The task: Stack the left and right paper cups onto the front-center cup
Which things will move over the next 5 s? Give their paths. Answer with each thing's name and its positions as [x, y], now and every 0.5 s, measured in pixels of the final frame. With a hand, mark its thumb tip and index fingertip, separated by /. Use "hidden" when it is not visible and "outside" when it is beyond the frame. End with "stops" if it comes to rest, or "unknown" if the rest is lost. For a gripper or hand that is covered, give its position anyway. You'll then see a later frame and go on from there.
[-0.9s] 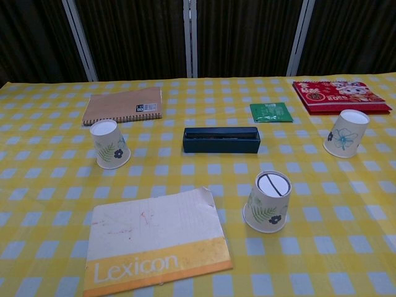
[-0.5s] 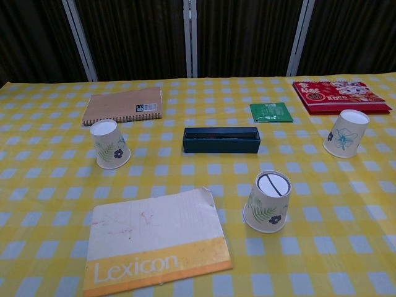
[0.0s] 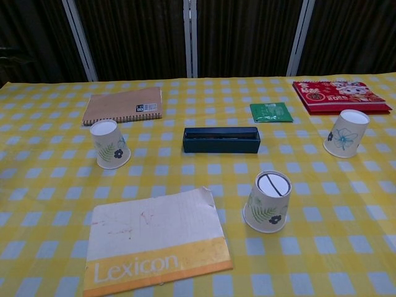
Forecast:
white floral paper cup: [110, 145] [110, 145] [108, 145] [112, 137] [157, 118] [227, 128] [264, 153] [271, 174] [271, 190] [270, 198] [270, 198]
left robot hand: [0, 106]/[33, 61] [80, 137]/[115, 84] [93, 144]/[115, 113] [101, 138]/[117, 116] [143, 121]/[165, 95] [214, 134]/[246, 108] [252, 161]/[288, 137] [256, 176]/[317, 141] [232, 153]/[304, 98] [142, 113]/[193, 43] outside

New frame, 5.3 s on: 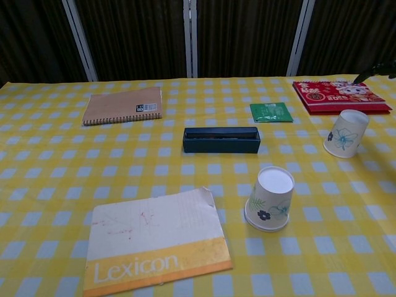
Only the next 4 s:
white floral paper cup: [346, 134] [346, 134] [345, 134] [341, 116] [328, 114] [318, 142] [302, 160] [287, 176] [272, 192]
right robot hand: [395, 121]/[354, 84] [377, 137]/[343, 103] [363, 132]/[348, 112] [359, 113]/[345, 94] [353, 108]/[329, 83] [346, 135]/[313, 107] [329, 151]/[296, 124] [336, 161]/[286, 116] [349, 170]/[278, 103]

